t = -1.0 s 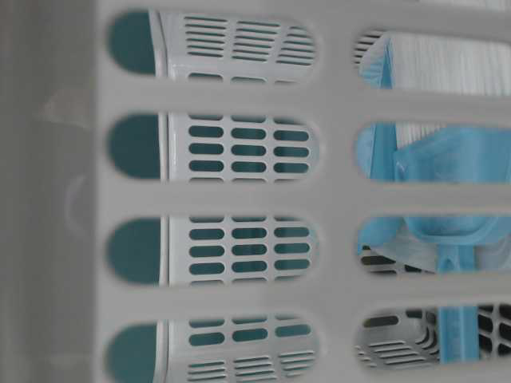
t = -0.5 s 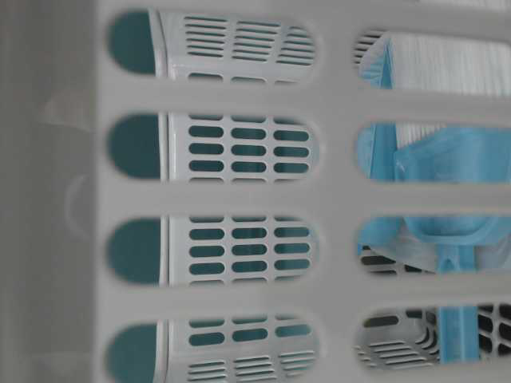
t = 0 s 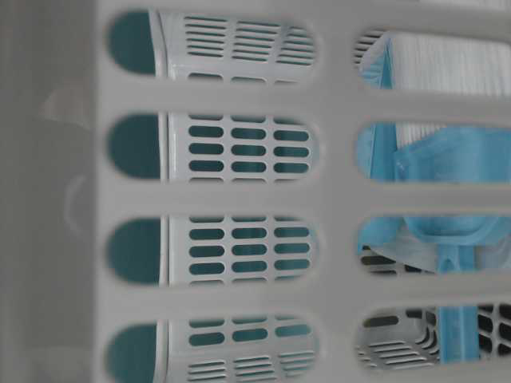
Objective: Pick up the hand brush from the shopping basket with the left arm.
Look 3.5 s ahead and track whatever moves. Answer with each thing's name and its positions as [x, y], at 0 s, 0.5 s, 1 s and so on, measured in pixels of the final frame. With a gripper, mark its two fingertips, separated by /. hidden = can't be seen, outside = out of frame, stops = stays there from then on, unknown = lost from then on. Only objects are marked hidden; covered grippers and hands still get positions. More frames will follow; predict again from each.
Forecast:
blue hand brush with white bristles: [455, 168] [455, 168] [455, 168] [457, 168] [467, 169] hidden hidden hidden
black robot gripper: outside outside outside [508, 346]/[477, 303] [509, 331]/[499, 304] outside outside outside

